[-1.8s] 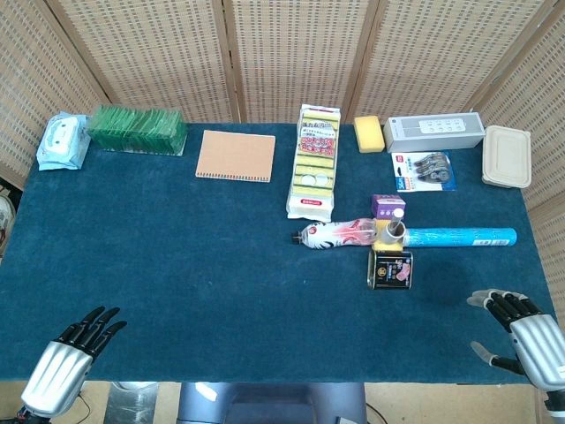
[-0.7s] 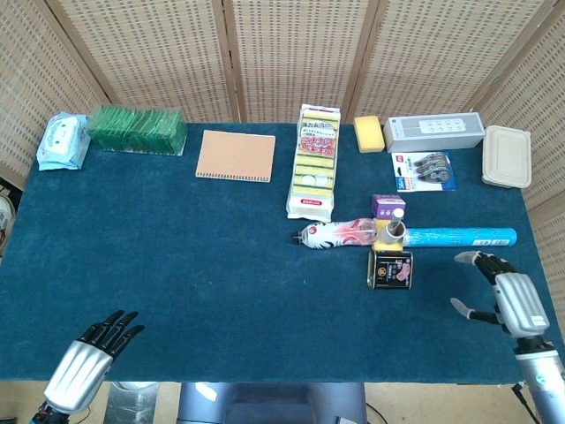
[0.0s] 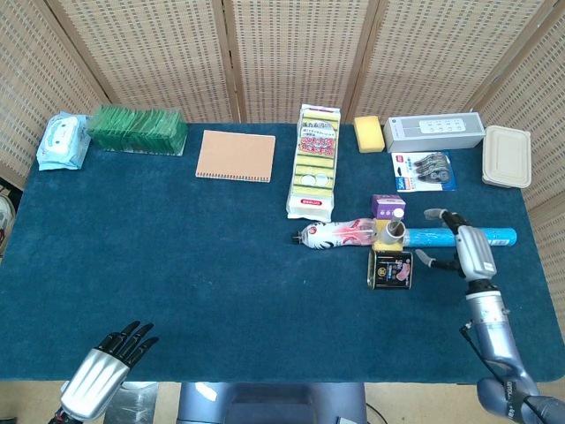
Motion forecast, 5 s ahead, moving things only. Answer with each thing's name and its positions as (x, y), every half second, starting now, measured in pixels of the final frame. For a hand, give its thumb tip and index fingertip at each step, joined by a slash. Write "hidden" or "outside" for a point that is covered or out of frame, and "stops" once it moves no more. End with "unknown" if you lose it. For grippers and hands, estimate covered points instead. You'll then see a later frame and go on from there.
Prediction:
clear test tube with white cap: (394, 224) (394, 224) (388, 225) (389, 226) (393, 229) (395, 231) stops
right robot hand: (416, 251)/(424, 213) (402, 243)/(405, 210) (385, 236)/(392, 213) (380, 233)/(389, 212) (383, 232)/(390, 214) (384, 230)/(391, 220) (384, 229)/(394, 224) (383, 230)/(395, 226) (382, 228)/(392, 228) (382, 226)/(391, 229) (381, 222)/(392, 225)

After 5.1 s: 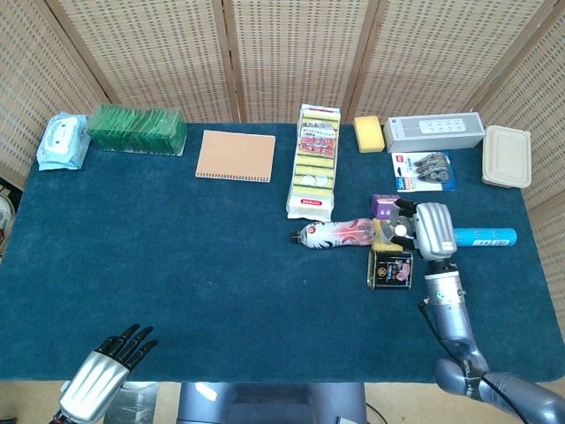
clear test tube with white cap: (395, 233) (401, 229) (409, 226) (422, 235) (429, 259) (429, 266) (433, 268) (425, 269) (417, 273) (416, 272) (411, 263)
right robot hand: (381, 221)/(392, 224) (388, 217)/(399, 221) (397, 214)/(408, 217) (411, 225)/(422, 227) (417, 254)/(430, 255) (418, 265)/(430, 264) (419, 263)/(433, 266) (410, 260)/(423, 264) (405, 262)/(416, 267) (404, 263)/(417, 268) (396, 254)/(409, 258)

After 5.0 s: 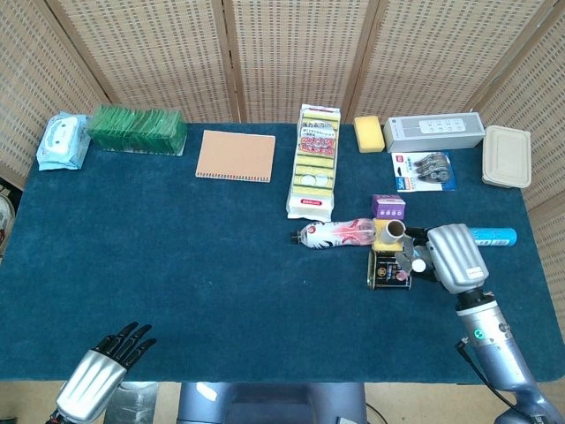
clear test tube with white cap: (411, 263) (403, 228) (401, 221) (398, 224) (394, 223) (390, 225) (389, 228) (388, 229) (390, 228) (392, 227) (393, 222)
right robot hand: (396, 254)/(409, 258) (391, 220)/(401, 220) (389, 213)/(401, 212) (386, 215)/(397, 215) (381, 215)/(391, 213) (375, 219)/(386, 216) (374, 223)/(385, 220) (374, 225)/(377, 212) (378, 225)/(379, 206) (383, 230)/(382, 202) (388, 230)/(387, 196)

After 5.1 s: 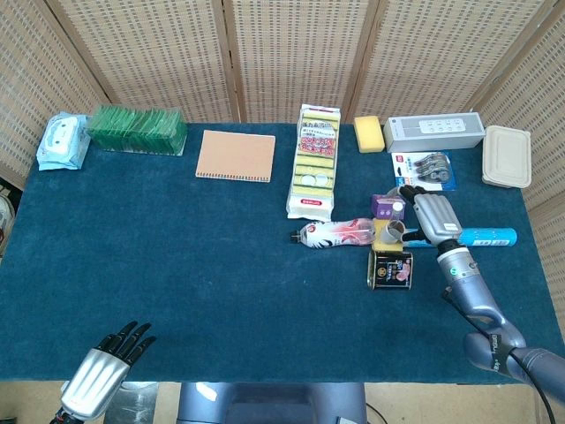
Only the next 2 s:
left robot hand: (130, 360)/(156, 337) (129, 360)/(156, 337) (124, 358)/(153, 337) (117, 352)/(146, 329) (109, 349)/(138, 327)
right robot hand: (388, 230)/(388, 194) (404, 231)/(403, 195) (458, 276)/(460, 231) (481, 333)/(487, 283) (479, 344)/(476, 292)

